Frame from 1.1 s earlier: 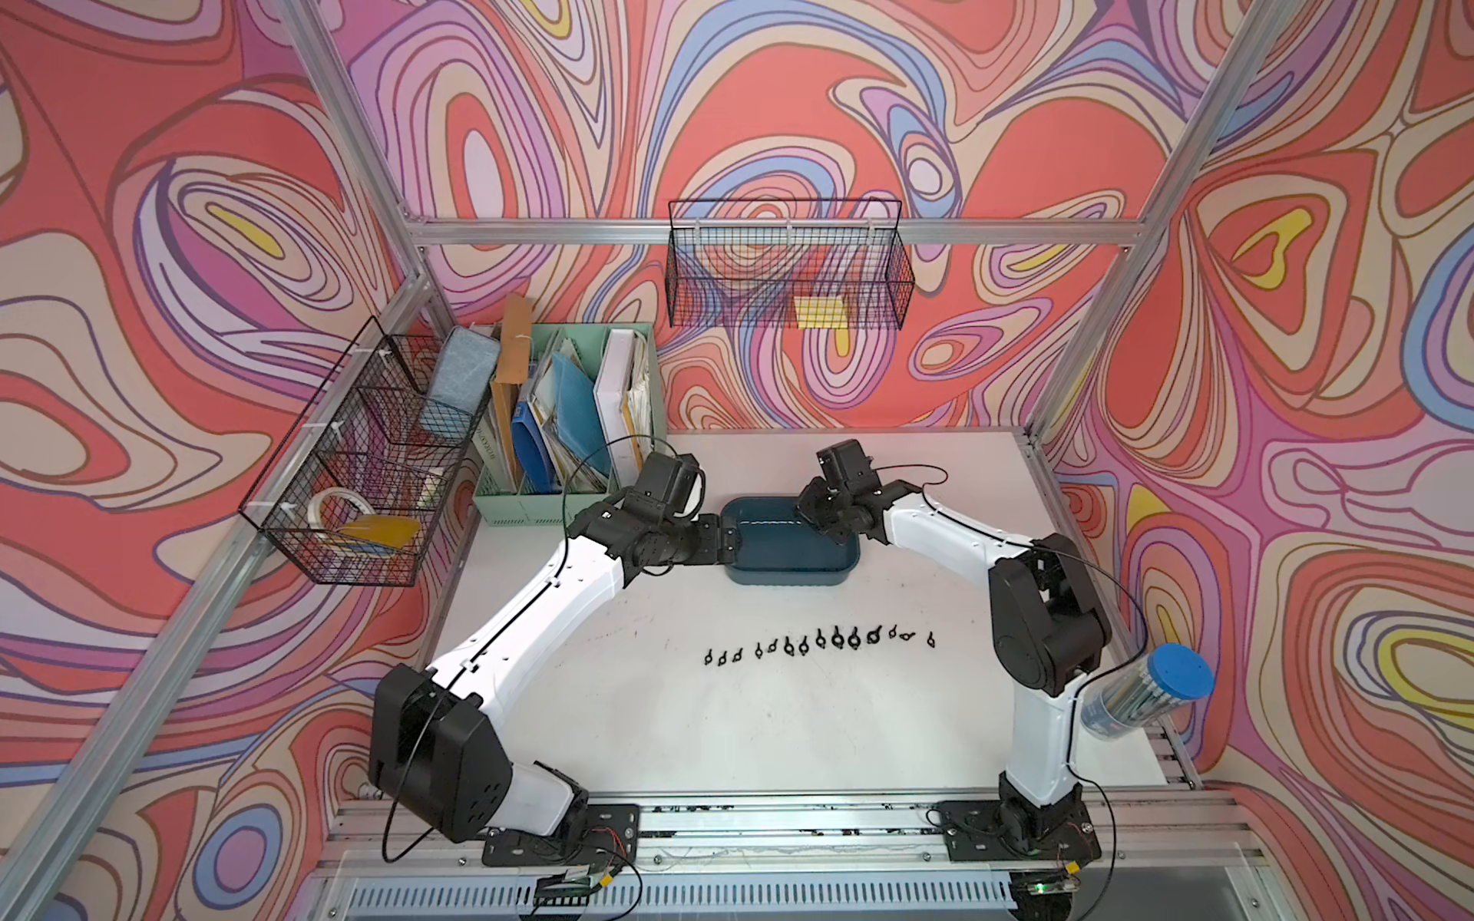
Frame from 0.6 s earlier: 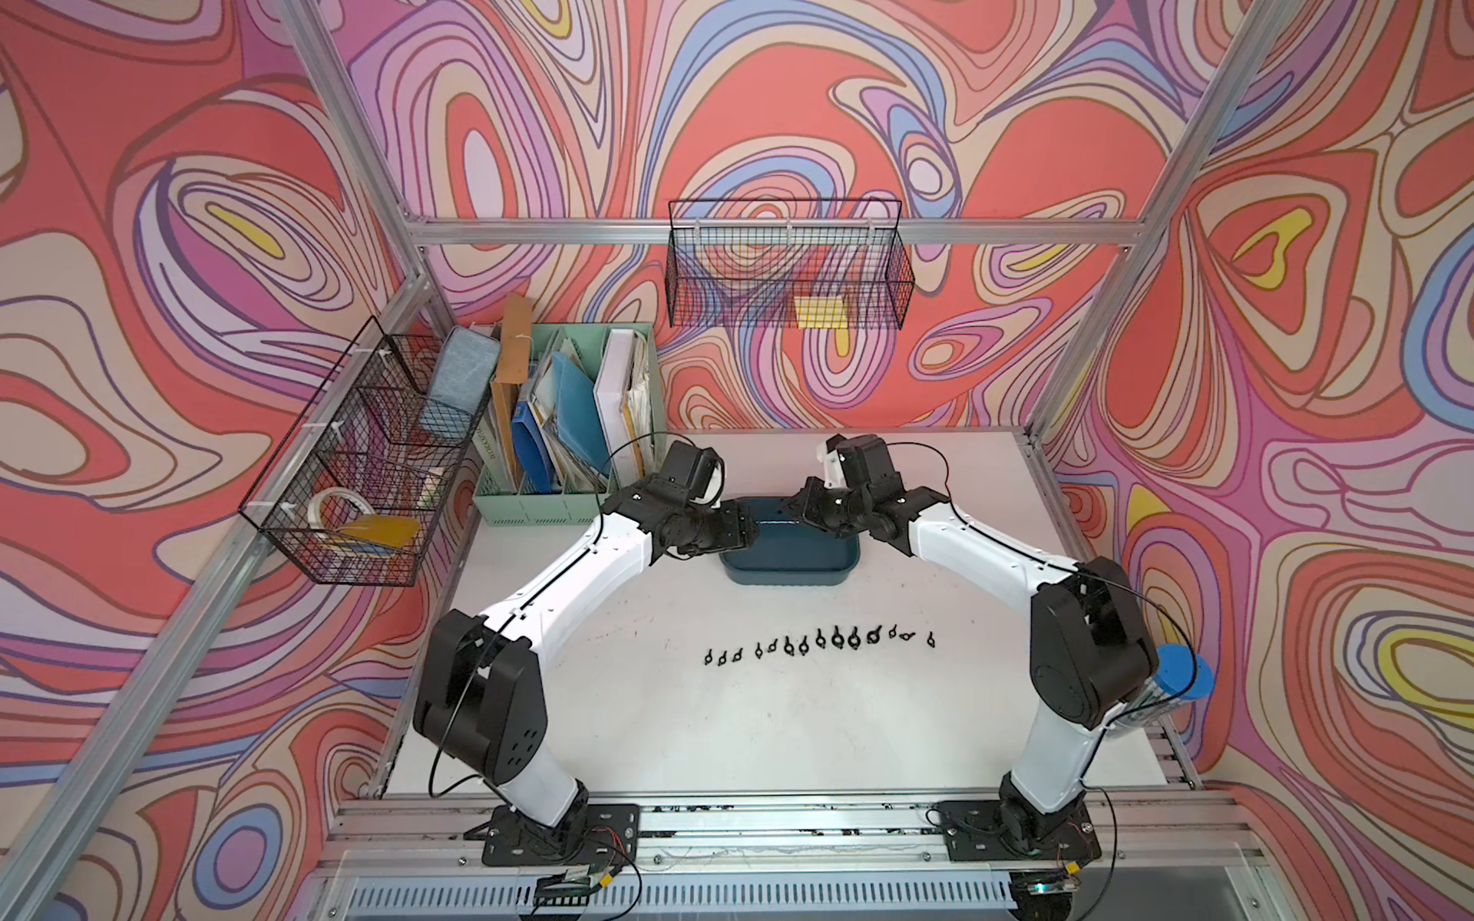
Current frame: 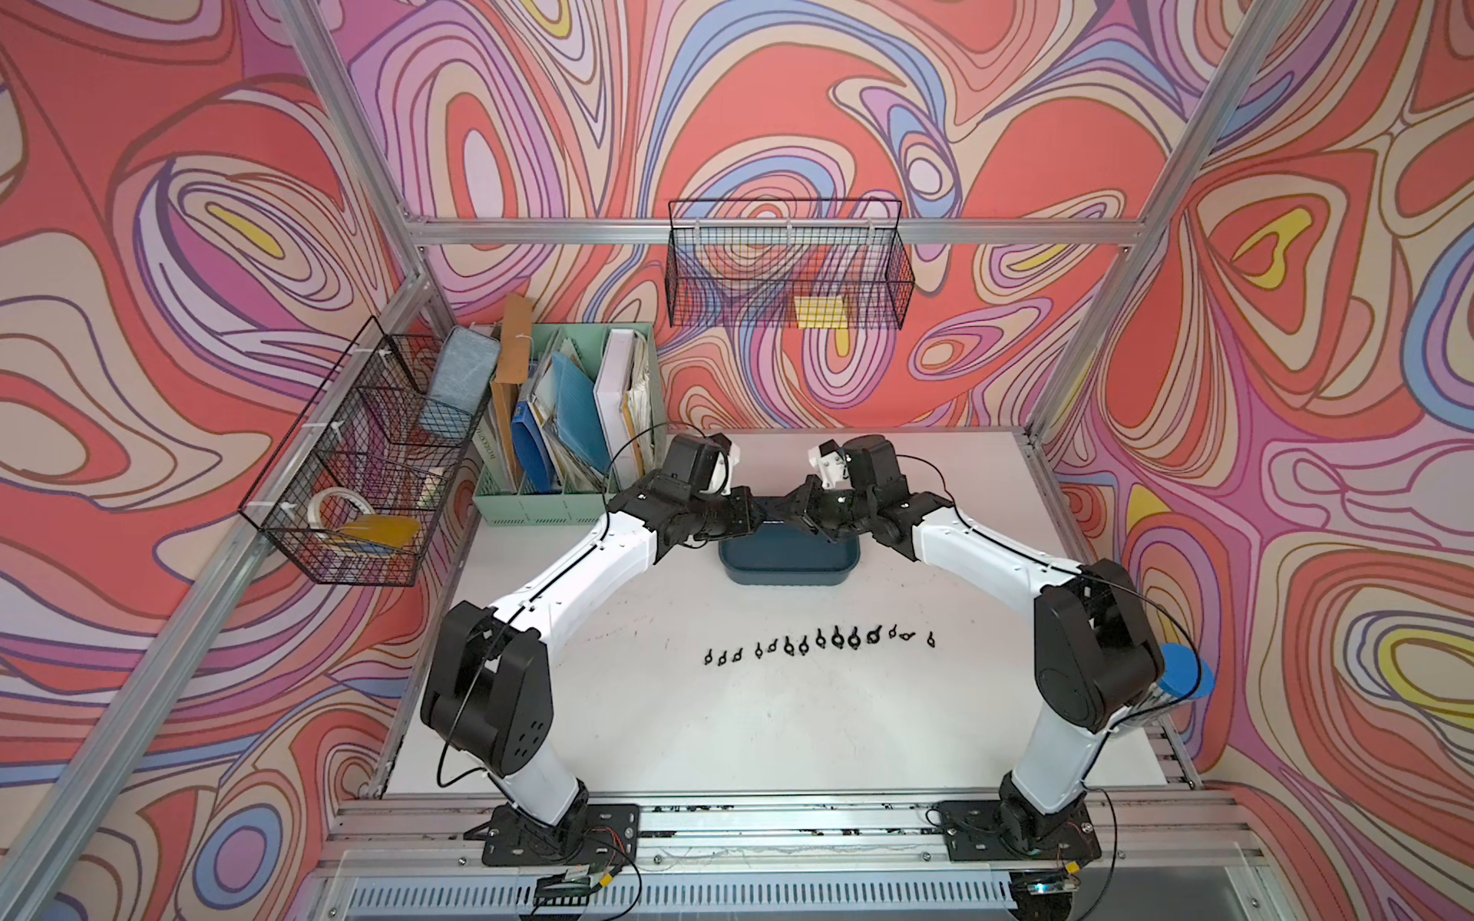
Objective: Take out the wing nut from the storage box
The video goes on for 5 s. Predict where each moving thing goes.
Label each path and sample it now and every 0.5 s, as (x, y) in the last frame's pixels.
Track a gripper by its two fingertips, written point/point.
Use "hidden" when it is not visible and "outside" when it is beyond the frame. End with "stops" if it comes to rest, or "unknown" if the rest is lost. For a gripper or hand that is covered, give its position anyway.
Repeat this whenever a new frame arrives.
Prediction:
robot's left gripper: (755, 518)/(766, 516) (758, 517)/(767, 515) (759, 518)/(766, 517) (763, 516)/(765, 516) (761, 516)/(762, 516) (735, 537)/(737, 537) (684, 609)/(686, 609) (684, 652)/(685, 652) (691, 657)/(693, 657) (691, 659)/(697, 659) (677, 638)/(707, 638)
robot's right gripper: (769, 510)/(769, 511) (766, 510)/(767, 511) (766, 514)/(767, 515) (767, 513)/(768, 513) (766, 511)/(775, 522) (798, 493)/(826, 520) (818, 500)/(854, 531) stops

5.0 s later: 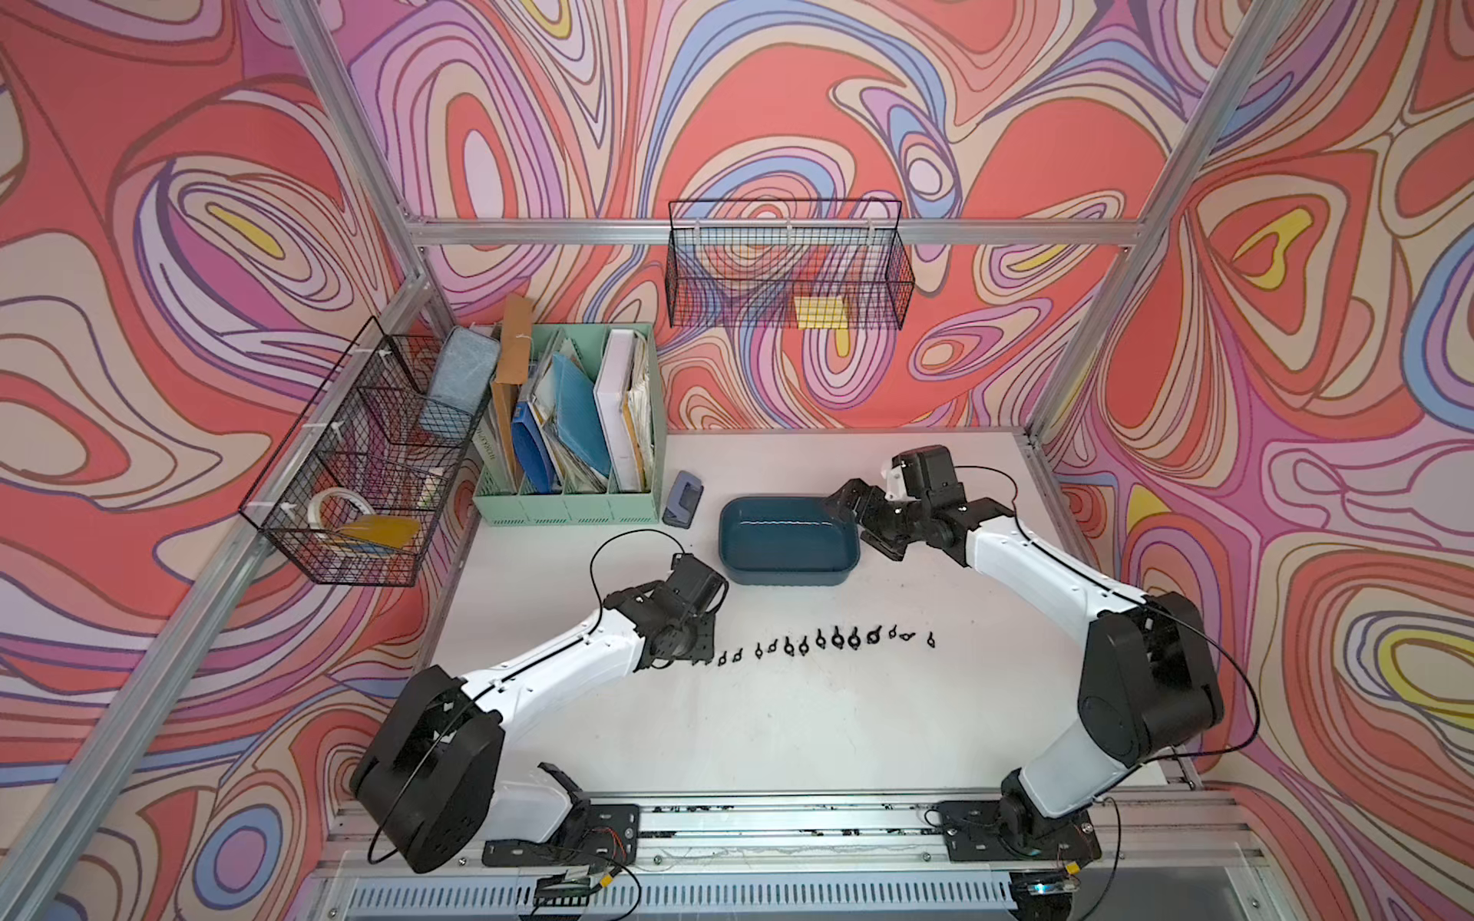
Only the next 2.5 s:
robot's left gripper: (677, 638)/(707, 638) (612, 583)/(672, 577) (536, 577)/(596, 559) (525, 593)/(581, 579) (556, 563)/(612, 557) (559, 560)/(615, 554)
robot's right gripper: (824, 506)/(862, 535) (863, 504)/(909, 528) (918, 514)/(976, 528) (958, 530)/(1016, 546) (938, 533)/(994, 541) (932, 534)/(986, 540)

